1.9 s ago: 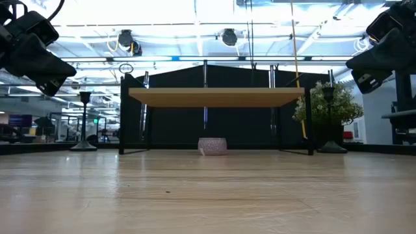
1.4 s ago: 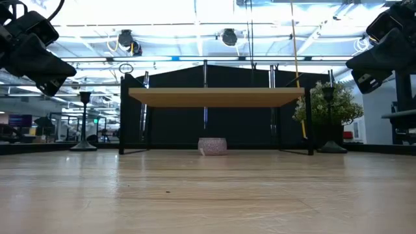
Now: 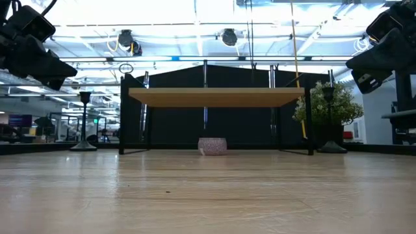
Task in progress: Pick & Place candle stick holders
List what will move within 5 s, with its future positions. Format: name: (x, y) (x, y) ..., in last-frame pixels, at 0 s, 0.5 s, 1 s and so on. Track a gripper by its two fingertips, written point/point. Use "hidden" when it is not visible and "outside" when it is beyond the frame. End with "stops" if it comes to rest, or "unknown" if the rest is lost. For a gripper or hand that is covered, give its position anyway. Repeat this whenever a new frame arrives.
robot's left gripper: (76, 72)/(74, 70) (86, 18)/(84, 15) (94, 21)/(93, 17) (98, 28)/(100, 26) (90, 40)/(92, 40) (86, 67)/(88, 67) (83, 72)/(86, 73) (75, 84)/(87, 86) (75, 84)/(89, 86) (72, 92)/(86, 96) (74, 95)/(82, 98)
robot's right gripper: (351, 83)/(351, 83) (351, 83)/(351, 83) (351, 83)/(351, 83) (351, 83)/(351, 83) (351, 83)/(351, 83) (351, 83)/(351, 83) (348, 73)/(348, 73) (347, 67)/(347, 67) stops

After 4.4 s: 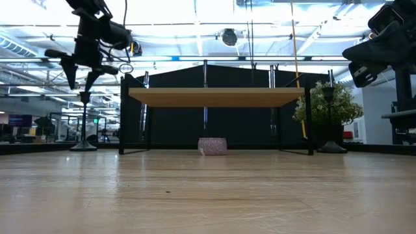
black candlestick holder: (84, 122) (84, 122) (84, 122) (85, 122) (86, 122) (72, 121) (74, 121) (81, 121) (85, 85) (116, 38) (164, 27)
robot's left gripper: (74, 91)/(87, 94) (73, 95)/(83, 98) (79, 104)/(80, 104) (80, 98)/(81, 98) (80, 98)/(82, 98) (80, 92)/(80, 92) (87, 91)/(87, 91) (85, 87)/(85, 87) (91, 51)/(91, 51) (106, 3)/(106, 3) outside
robot's right gripper: (347, 67)/(347, 67) (347, 67)/(347, 67) (347, 67)/(347, 67) (344, 49)/(344, 49) (343, 35)/(343, 35) (343, 34)/(343, 34) (343, 33)/(343, 33) (343, 33)/(343, 33) (343, 33)/(343, 33) (333, 44)/(333, 44) (321, 16)/(321, 16)

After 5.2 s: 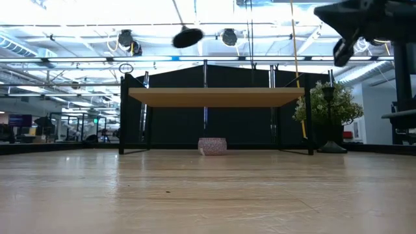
black candlestick holder: (183, 23) (212, 18) (223, 17) (214, 21) (213, 22) (211, 23) (211, 24) (211, 25) (211, 27) (228, 40) (245, 53)
robot's right gripper: (313, 11)/(313, 11) outside outside outside outside outside outside outside outside outside (242, 39)/(242, 39)

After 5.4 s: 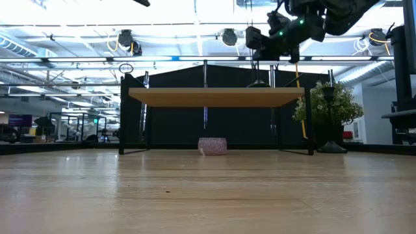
robot's left gripper: (152, 7)/outside (150, 16)/outside (150, 16)/outside (150, 16)/outside (150, 15)/outside (149, 21)/(157, 5) (147, 26)/(154, 9) (146, 23)/(150, 7) (131, 12)/outside (97, 32)/(94, 13) (87, 43)/(85, 25)
robot's right gripper: (256, 58)/(256, 59) (258, 62)/(259, 62) (263, 69)/(263, 70) (258, 70)/(262, 71) (256, 65)/(266, 67) (260, 60)/(271, 62) (270, 49)/(279, 53) (286, 35)/(294, 42) (290, 29)/(297, 37) (288, 25)/(292, 32) (309, 40)/(315, 42)

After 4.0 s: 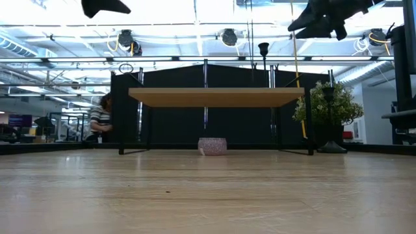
robot's left gripper: (131, 12)/outside (97, 32)/(94, 13) (87, 43)/(85, 25) (90, 40)/(88, 23) stops
robot's right gripper: (290, 29)/(297, 37) (288, 25)/(292, 32) (309, 40)/(315, 42) (316, 64)/(324, 64) (323, 69)/(331, 69) (325, 71)/(330, 70) (329, 74)/(333, 73) (341, 75)/(342, 74) (329, 78)/(329, 76) (328, 87)/(328, 84) (328, 100)/(328, 97)

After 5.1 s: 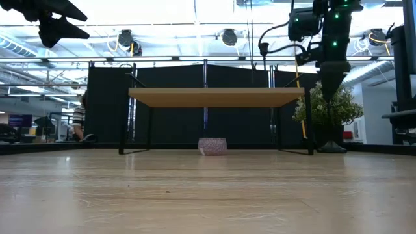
black candlestick holder: (331, 122) (336, 113) (341, 105) (346, 97) (327, 81) (309, 66) (291, 51) (265, 41) (264, 42) (276, 52) (283, 58)
robot's left gripper: (91, 37)/(88, 20) (91, 37)/(89, 20) (96, 30)/(94, 12) (99, 22)/(97, 3) stops
robot's right gripper: (329, 102)/(329, 99) (332, 101)/(332, 100) (340, 93)/(340, 93) (353, 69)/(353, 69) (343, 45)/(343, 46) (351, 43)/(351, 43) (297, 14)/(296, 15) (274, 12)/(274, 12) (276, 20)/(276, 21) (287, 24)/(287, 24) (292, 33)/(292, 33)

